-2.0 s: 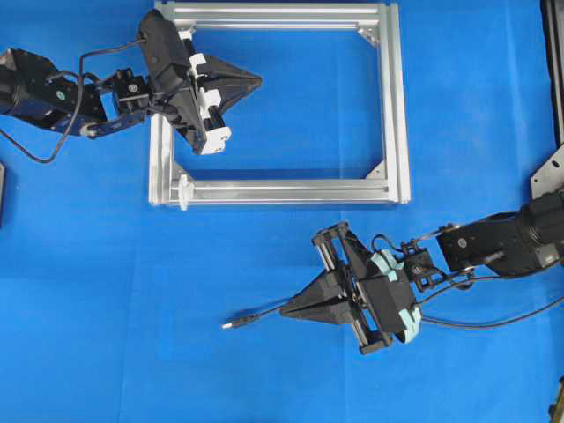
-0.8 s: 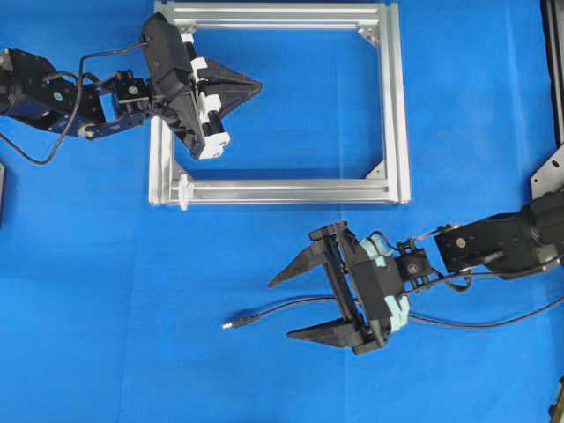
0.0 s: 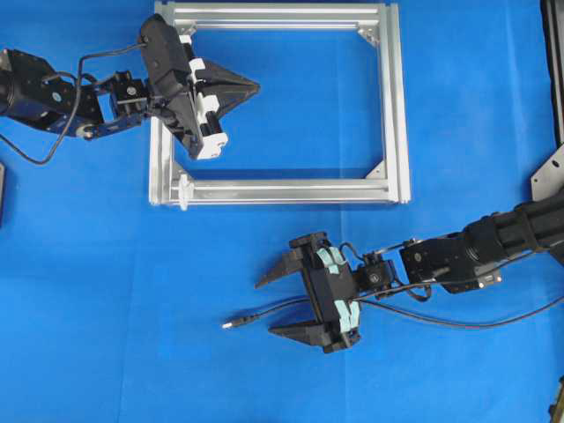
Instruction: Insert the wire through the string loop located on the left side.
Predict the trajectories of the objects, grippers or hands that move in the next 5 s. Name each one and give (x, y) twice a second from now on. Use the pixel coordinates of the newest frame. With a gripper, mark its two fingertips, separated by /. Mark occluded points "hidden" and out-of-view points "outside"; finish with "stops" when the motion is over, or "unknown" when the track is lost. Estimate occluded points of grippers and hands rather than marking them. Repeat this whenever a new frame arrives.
black wire with plug: (392, 312) (391, 310) (393, 309) (394, 307) (395, 306) (396, 304) (396, 304) (391, 281) (386, 258) (382, 234) (375, 236)
robot's right gripper: (271, 340)/(258, 288) (264, 314)/(264, 313) (267, 314)/(267, 313) (275, 310)/(275, 308) (276, 309)/(276, 308) (276, 309)/(276, 308) (277, 309)/(276, 308) (275, 244)/(275, 243) (277, 198)/(277, 197) (252, 198)/(252, 197) (239, 194)/(239, 193)

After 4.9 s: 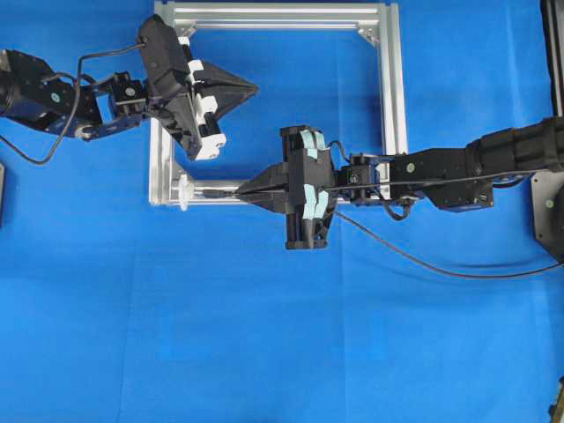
black wire with plug: (375, 236) (375, 236) (375, 236) (375, 236) (372, 236) (361, 237) (356, 239) (351, 241) stops
robot's left gripper: (250, 94)/(251, 97) (250, 94)/(251, 97) (250, 94)/(251, 97) (250, 94)/(252, 98) (250, 94)/(251, 97) (250, 94)/(251, 97) (250, 94)/(251, 97) (232, 93)/(233, 97) (157, 93)/(158, 97) (151, 116)/(152, 120) (144, 197)/(143, 201)
robot's right gripper: (239, 195)/(239, 194) (239, 194)/(239, 193) (239, 193)/(239, 192) (239, 194)/(239, 193) (235, 193)/(235, 192) (197, 193)/(197, 192) (185, 193)/(185, 192) stops

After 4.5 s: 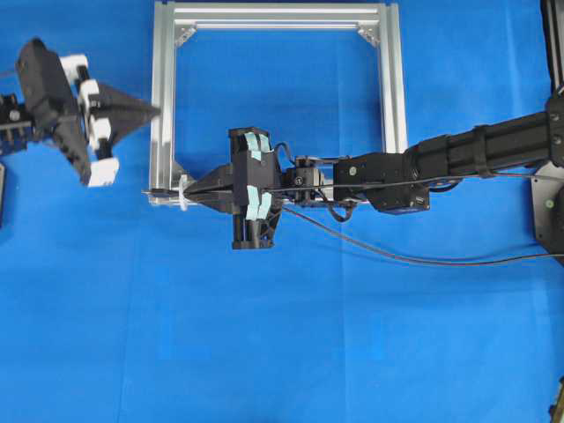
robot's left gripper: (150, 119)/(151, 123) (144, 197)/(143, 201) (144, 193)/(142, 206) (146, 170)/(140, 228) (158, 167)/(156, 222) (158, 167)/(157, 222) (158, 168)/(157, 222) (161, 190)/(160, 198) (160, 190)/(160, 198) (159, 190)/(159, 198) (145, 189)/(145, 197)
robot's right gripper: (185, 193)/(185, 192) (185, 193)/(185, 192) (185, 193)/(185, 192) (185, 193)/(185, 192) (185, 193)/(185, 192) (185, 193)/(185, 192) (185, 193)/(185, 192) (186, 190)/(186, 189) (186, 191)/(186, 190) (185, 214)/(188, 169) (187, 220)/(191, 163)

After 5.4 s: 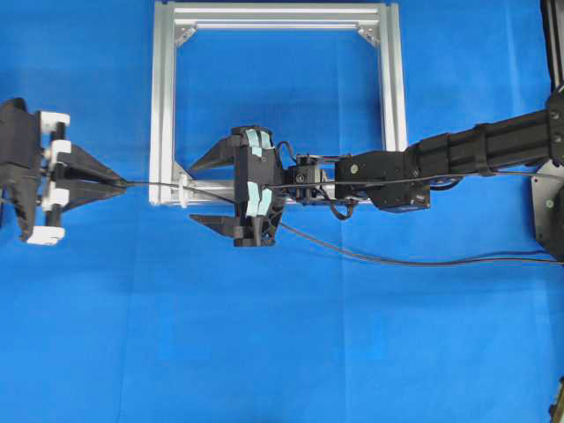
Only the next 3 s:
black wire with plug: (328, 246) (305, 249) (302, 247) stops
robot's left gripper: (114, 184)/(114, 192) (70, 177)/(69, 186) (60, 176)/(59, 186) (59, 177)/(57, 188) (61, 152)/(53, 213) (62, 151)/(53, 212) (63, 147)/(54, 209)
robot's right gripper: (187, 220)/(191, 163) (187, 220)/(191, 163) (187, 220)/(191, 163) (186, 219)/(191, 162) (187, 219)/(191, 162) (178, 209)/(183, 147) (177, 193)/(183, 127)

